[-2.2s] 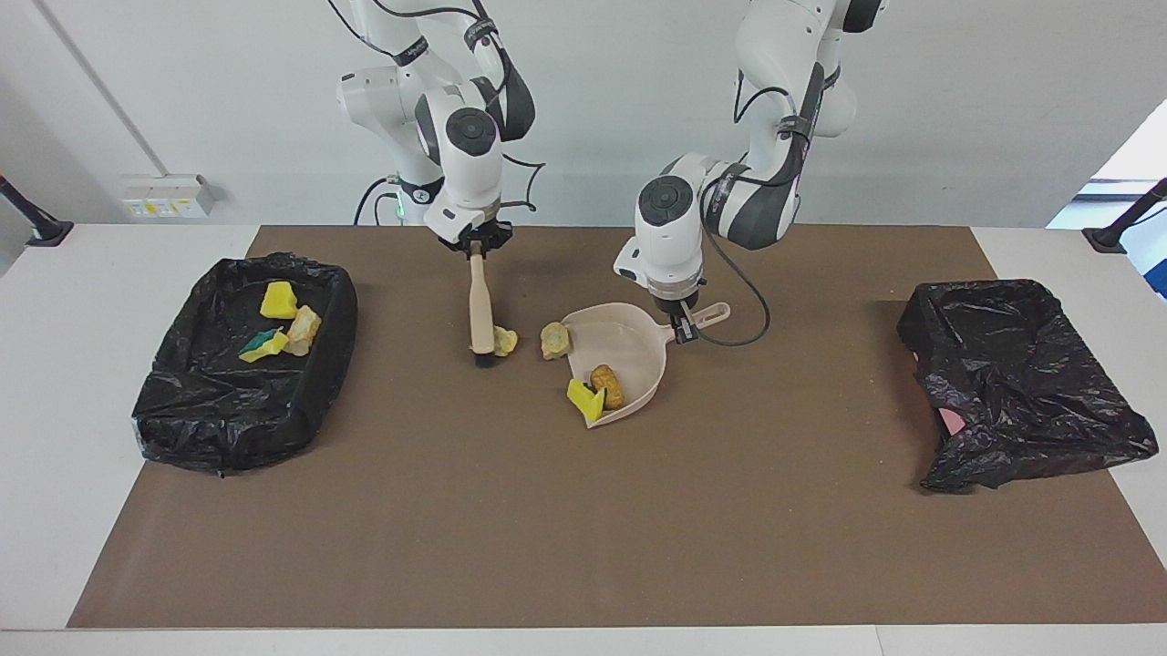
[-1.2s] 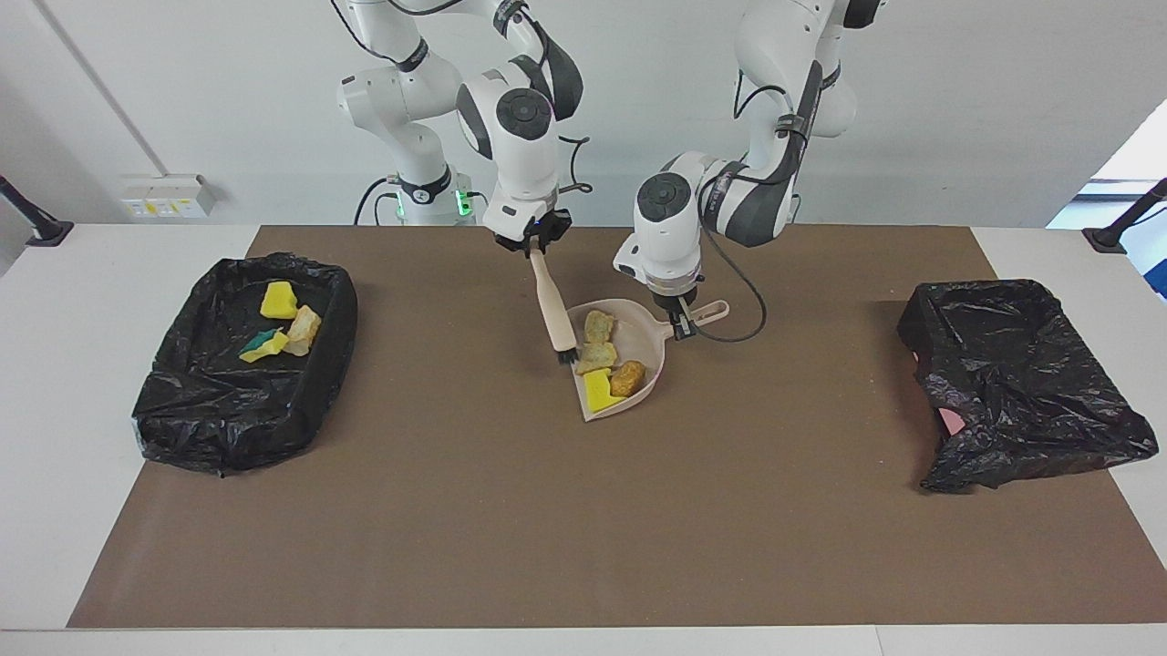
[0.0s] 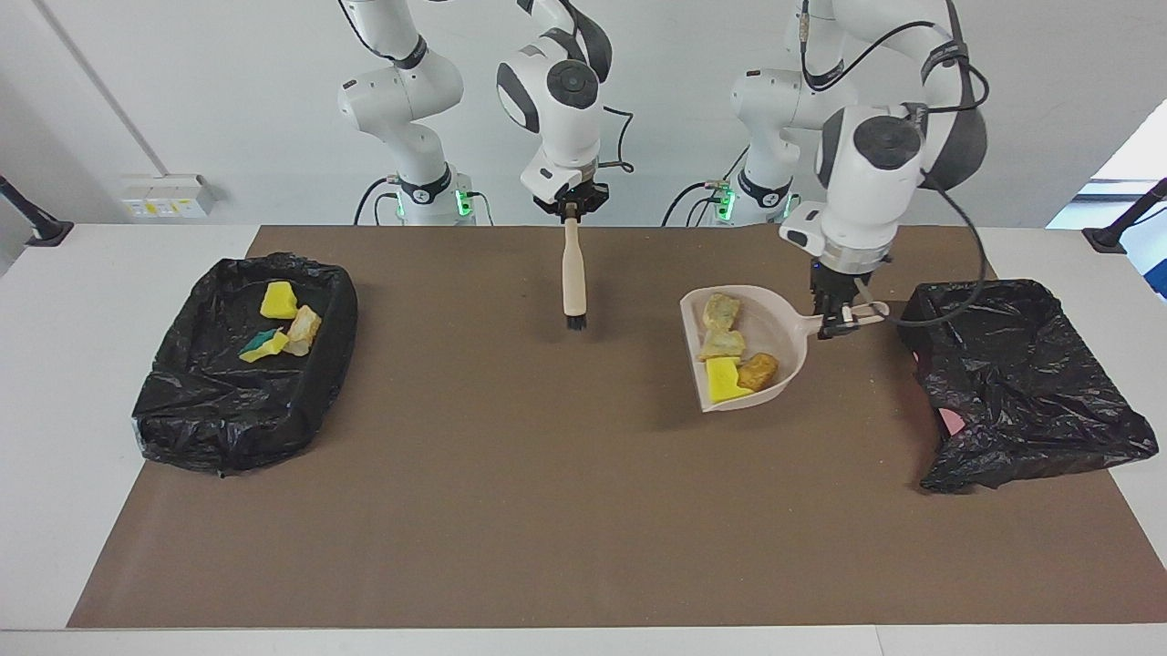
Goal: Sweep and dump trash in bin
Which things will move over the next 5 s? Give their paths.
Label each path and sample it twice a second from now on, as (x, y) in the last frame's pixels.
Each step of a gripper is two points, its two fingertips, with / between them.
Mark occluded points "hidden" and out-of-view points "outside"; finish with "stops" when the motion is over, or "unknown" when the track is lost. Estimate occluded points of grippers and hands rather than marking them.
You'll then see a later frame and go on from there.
beige hand brush with black bristles: (574, 270) (596, 254) (591, 259) stops
beige dustpan: (751, 343) (927, 334) (1052, 312) (1100, 312) (1117, 302) (1113, 296) (1091, 306) (986, 352) (854, 402) (755, 418) (661, 426)
yellow and green sponge: (726, 379) (934, 372) (1070, 347) (1104, 351) (1053, 363) (1021, 366) stops
orange-brown food piece: (757, 370) (960, 356) (1092, 329) (1135, 333) (1102, 338) (1003, 330) stops
pale yellow food scrap: (722, 343) (907, 337) (1028, 318) (1075, 319) (1061, 316) (1021, 305) (1021, 315) hidden (1030, 315) stops
tan food scrap: (720, 312) (885, 306) (992, 288) (1043, 288) (1058, 280) (998, 291) (977, 310) stops
robot's left gripper: (816, 323)/(822, 337) (992, 295)/(1006, 308) (1110, 264)/(1130, 275) outside outside outside outside (1022, 292)/(1042, 302) (856, 337)/(875, 342) (749, 352)/(767, 355) (645, 362)/(662, 362)
robot's right gripper: (562, 221)/(575, 220) (589, 210)/(601, 210) (585, 217)/(597, 218) (577, 221)/(601, 221) (569, 231)/(612, 230) (498, 282)/(548, 285) (432, 302)/(488, 309) (371, 281)/(434, 291) (269, 242)/(336, 252) (204, 203)/(272, 212) (221, 185)/(291, 192)

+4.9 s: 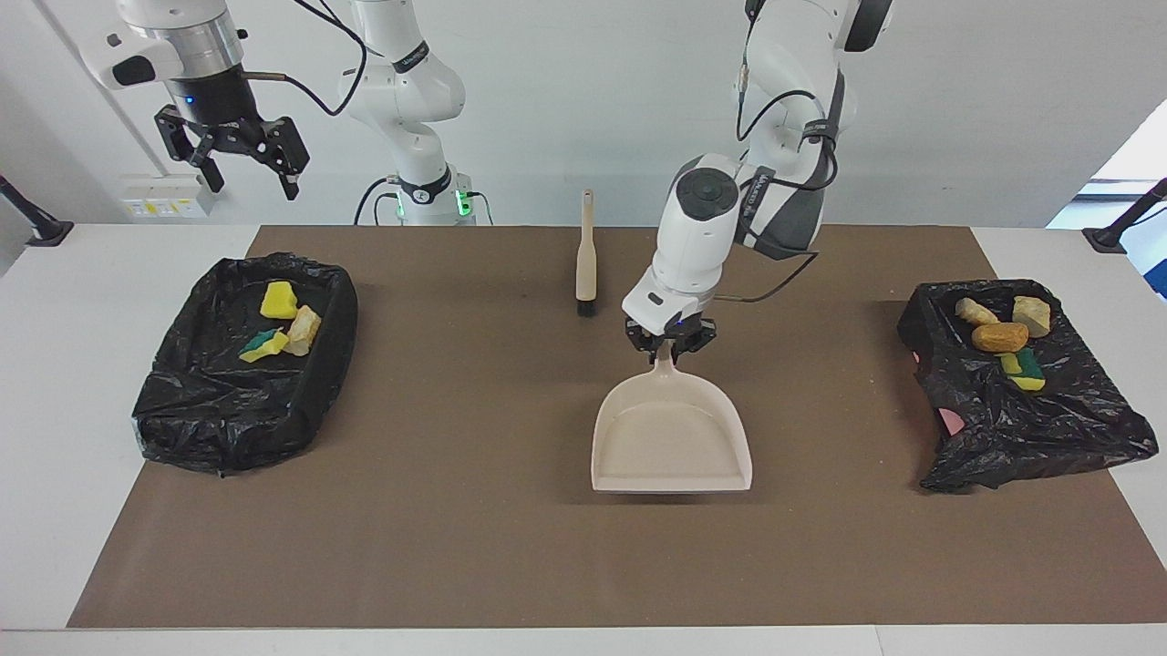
beige dustpan: (669, 425) (608, 434) (582, 430) stops
robot's left gripper: (654, 361)/(671, 361) (597, 374)/(615, 375) (578, 369)/(595, 370) (570, 365)/(597, 367) (600, 368)/(653, 369) (696, 341)/(753, 340) (821, 269)/(887, 272) (849, 222)/(916, 228) (874, 218)/(941, 222) (892, 222)/(959, 225) (896, 229)/(963, 232)

